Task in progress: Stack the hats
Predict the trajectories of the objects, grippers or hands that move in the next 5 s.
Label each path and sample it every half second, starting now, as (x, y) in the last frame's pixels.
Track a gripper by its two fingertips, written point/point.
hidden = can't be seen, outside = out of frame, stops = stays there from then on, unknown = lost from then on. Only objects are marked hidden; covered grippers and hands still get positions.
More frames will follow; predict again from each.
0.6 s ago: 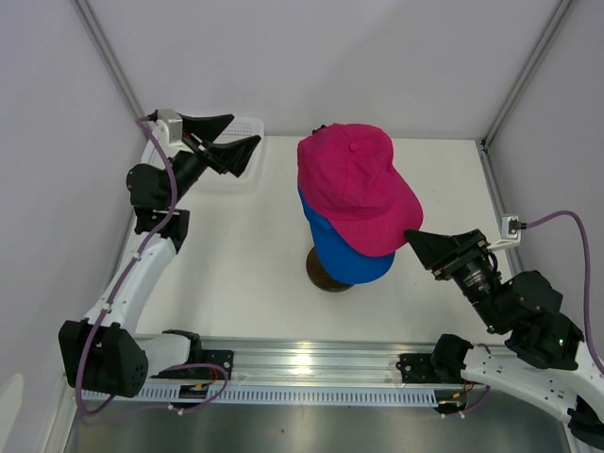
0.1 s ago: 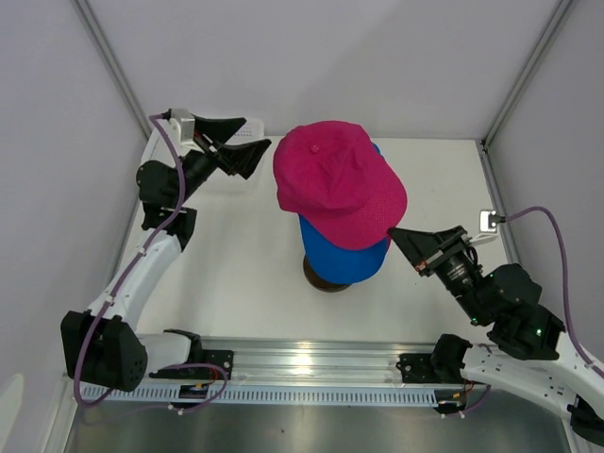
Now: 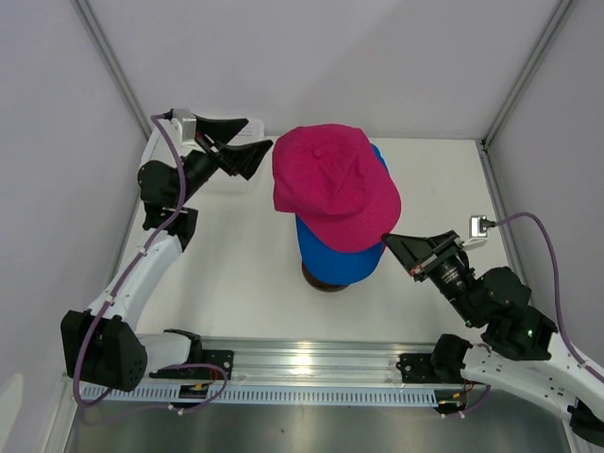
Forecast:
robot's left gripper: (247, 120)/(270, 139) (257, 117)/(282, 135) (226, 83)/(258, 106) (293, 106)/(323, 128) (308, 108)/(338, 129) (314, 107)/(343, 128) (292, 86)/(323, 114) (227, 114)/(262, 122) (245, 164)/(272, 170) (263, 219)/(276, 232) (292, 230)/(301, 248)
robot's right gripper: (384, 234)/(384, 234) (383, 235)/(383, 235) (386, 233)/(386, 233) (382, 233)/(382, 233) (364, 248)/(364, 248) (343, 275)/(343, 275) (384, 218)/(399, 214) (401, 111)/(425, 113) (370, 132)/(388, 127) (375, 121)/(395, 118) (373, 120)/(391, 117)

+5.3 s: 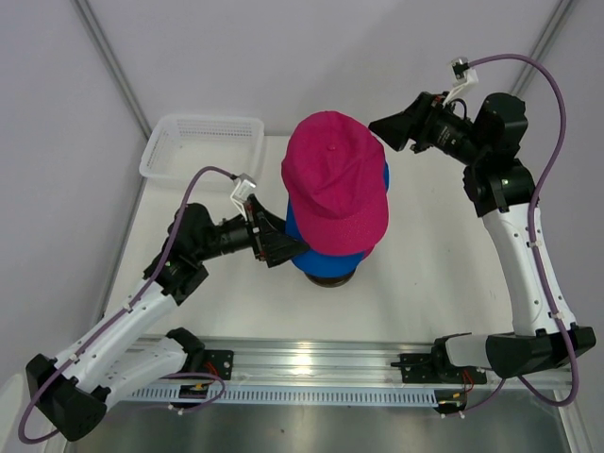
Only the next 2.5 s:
pink cap: (335, 182) (343, 185) (347, 185) stops
blue cap: (336, 210) (343, 212) (347, 211) stops
robot's left gripper: (299, 228)/(310, 244) (316, 241)/(321, 247) (325, 237)/(328, 241) (296, 226)/(310, 237) (249, 206)/(276, 203) (234, 203)/(262, 198)
robot's right gripper: (372, 124)/(390, 121) (371, 127)/(389, 125) (371, 126)/(389, 124) (370, 124)/(391, 123) (414, 131)/(443, 136) (425, 157)/(453, 169)

